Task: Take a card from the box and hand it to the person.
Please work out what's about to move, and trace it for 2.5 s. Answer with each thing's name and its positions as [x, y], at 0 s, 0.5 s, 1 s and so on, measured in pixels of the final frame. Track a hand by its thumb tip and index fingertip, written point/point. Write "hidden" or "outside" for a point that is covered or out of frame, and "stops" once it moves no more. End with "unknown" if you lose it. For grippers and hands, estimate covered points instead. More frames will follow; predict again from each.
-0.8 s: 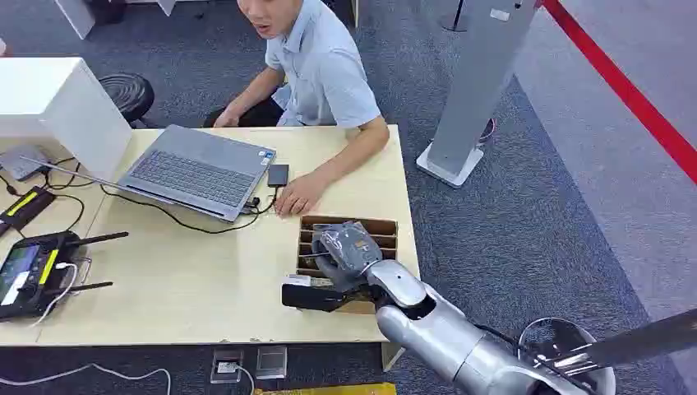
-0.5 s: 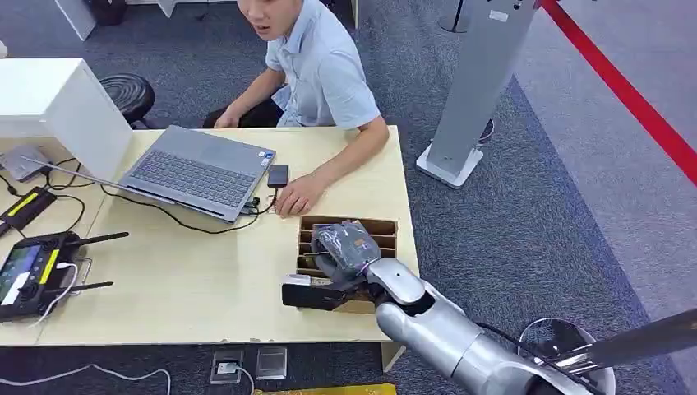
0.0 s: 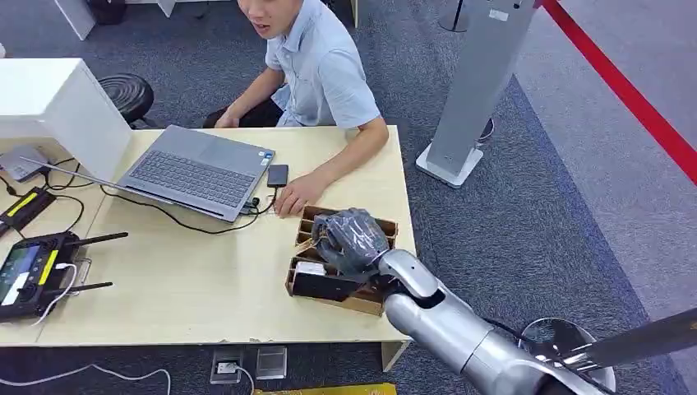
yellow patterned card: [308, 244] [304, 185] [296, 164] [289, 196] stops
robot hand: [318, 247]/[315, 235] [326, 190]/[321, 178] [313, 164]/[310, 153] [343, 168]/[341, 157] [353, 171]/[351, 159] [343, 171]/[327, 145]
human hand on the right: [280, 196]/[276, 211] [280, 197]/[276, 211] [311, 201]/[308, 216] [321, 203]/[312, 215] [335, 173]/[328, 186] [305, 178]/[298, 195]

